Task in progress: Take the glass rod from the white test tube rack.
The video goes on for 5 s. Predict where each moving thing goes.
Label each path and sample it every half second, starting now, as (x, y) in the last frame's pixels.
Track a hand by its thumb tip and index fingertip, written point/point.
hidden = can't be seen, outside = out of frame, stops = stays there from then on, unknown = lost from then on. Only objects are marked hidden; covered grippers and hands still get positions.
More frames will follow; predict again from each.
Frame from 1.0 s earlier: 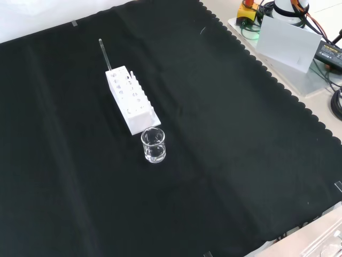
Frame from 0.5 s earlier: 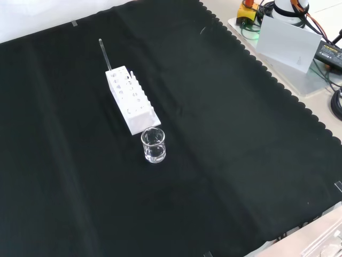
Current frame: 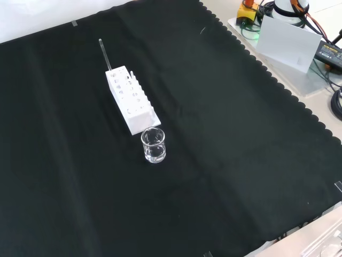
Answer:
white and black robot hand: outside outside outside outside outside outside (102, 10)/(60, 2) (99, 22)/(56, 15) (103, 31)/(62, 26) (108, 36)/(69, 34) (111, 42)/(76, 42)

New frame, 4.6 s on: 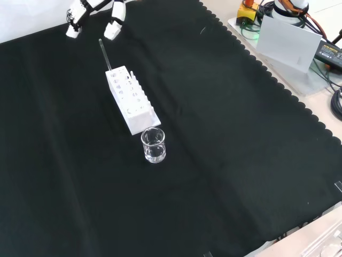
clear glass rod: (110, 68) (110, 68) (110, 68) (110, 68) (110, 68) (110, 68) (110, 68) (110, 67) (110, 61) (108, 51) (109, 40)
white and black robot hand: (108, 37)/(71, 36) (111, 43)/(78, 44) (114, 49)/(85, 51) (113, 49)/(88, 52) (111, 50)/(92, 53) (110, 50)/(95, 53) (108, 50)/(98, 52) (107, 48)/(99, 50) (107, 41)/(98, 41) (107, 29)/(99, 30) (110, 19)/(101, 18)

